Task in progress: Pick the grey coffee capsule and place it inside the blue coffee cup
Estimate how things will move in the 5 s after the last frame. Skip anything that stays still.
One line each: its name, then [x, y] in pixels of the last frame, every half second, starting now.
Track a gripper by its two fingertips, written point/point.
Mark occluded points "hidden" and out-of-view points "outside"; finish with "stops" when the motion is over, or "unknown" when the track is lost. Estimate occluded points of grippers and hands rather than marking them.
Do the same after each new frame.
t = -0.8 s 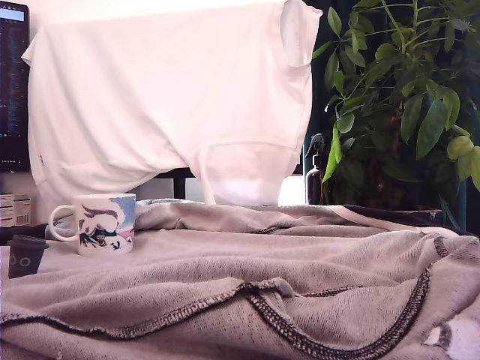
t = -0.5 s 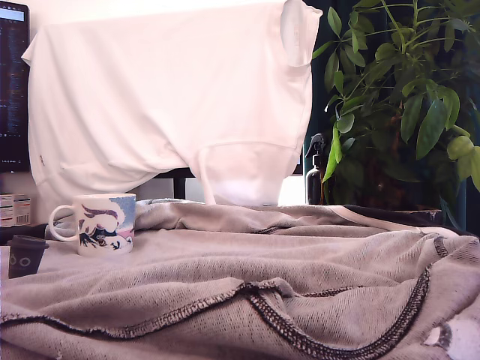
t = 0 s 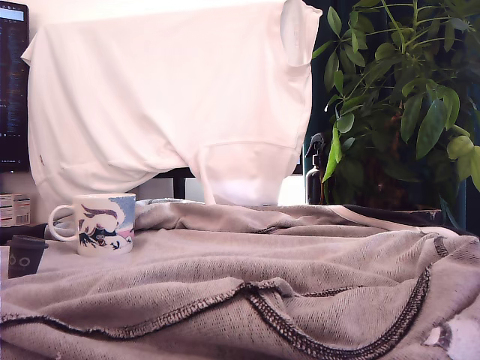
grey coffee capsule: [26, 256] [26, 256] [26, 256] [26, 256] [26, 256] [26, 256] [40, 230] [68, 175] [95, 151] [105, 170] hidden
gripper: outside outside outside/[5, 211] outside/[26, 244] outside/[46, 258] [11, 263]/[58, 260] [42, 234]/[63, 232] [75, 165]/[94, 161] [105, 129]/[122, 126] [111, 166]/[128, 164] [101, 168]/[134, 163]

